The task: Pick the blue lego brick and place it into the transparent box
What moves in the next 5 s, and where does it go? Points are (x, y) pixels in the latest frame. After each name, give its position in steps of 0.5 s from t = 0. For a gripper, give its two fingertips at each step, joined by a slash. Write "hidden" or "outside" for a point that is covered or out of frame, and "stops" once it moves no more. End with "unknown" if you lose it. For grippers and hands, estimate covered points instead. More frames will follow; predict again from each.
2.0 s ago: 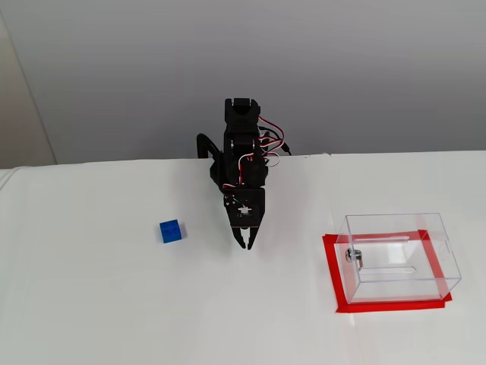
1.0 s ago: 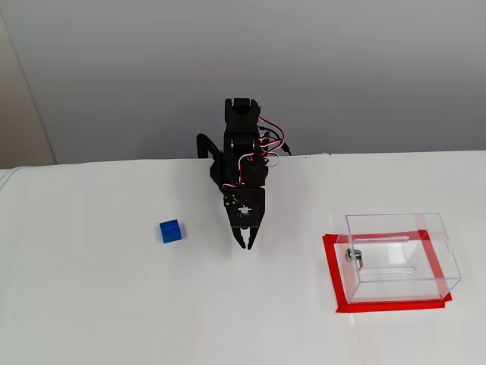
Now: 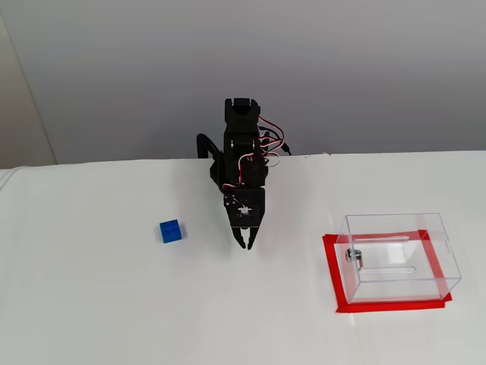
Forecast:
black robot gripper: (245, 248)/(249, 249) (245, 248)/(249, 249) (245, 248)/(249, 249) (245, 248)/(249, 249) (245, 248)/(249, 249) (250, 252)/(255, 253) (254, 259)/(258, 260) (243, 260)/(248, 261) (219, 257)/(223, 259) (201, 249)/(205, 252) (190, 240)/(194, 243)

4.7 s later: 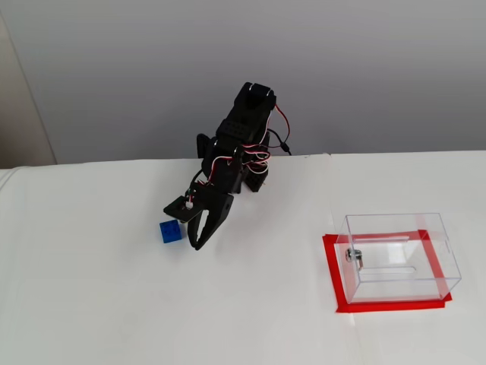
black robot gripper: (194, 246)/(197, 249) (188, 235)/(191, 239) (182, 224)/(185, 228) (177, 217)/(179, 221) (169, 210)/(176, 220) (163, 201)/(176, 222) (162, 208)/(176, 228) (162, 215)/(175, 235) (163, 218)/(176, 239) stops

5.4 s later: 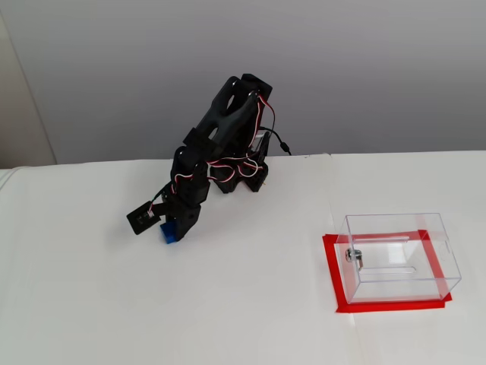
blue lego brick: (171, 232) (169, 232) (183, 230) (196, 229) (210, 227) (261, 229) (313, 231) (362, 231) (385, 228) (399, 239) (411, 252)
black robot gripper: (169, 224)/(178, 241) (167, 225)/(176, 242) (178, 224)/(192, 239) (188, 224)/(207, 236) (199, 223)/(222, 233) (251, 230)/(273, 231) (302, 237)/(323, 228) (351, 242)/(370, 225) (375, 241)/(390, 222) (378, 243)/(396, 223) (374, 247)/(396, 225)

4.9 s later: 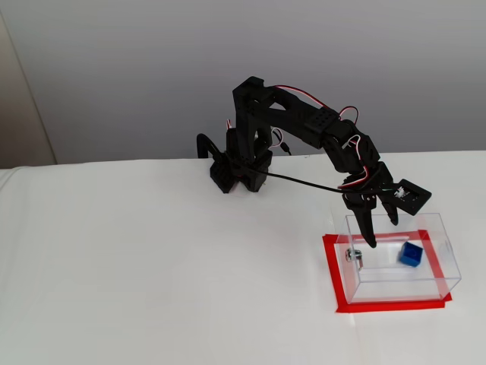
blue lego brick: (410, 254) (417, 246) stops
black robot gripper: (374, 247)/(396, 225) (374, 247)/(396, 225) (386, 236)/(396, 225) (381, 234)/(387, 229) (339, 235)/(344, 234) (276, 233)/(281, 233) (249, 234)/(254, 235) (243, 243)/(248, 244) (245, 249)/(249, 250) stops

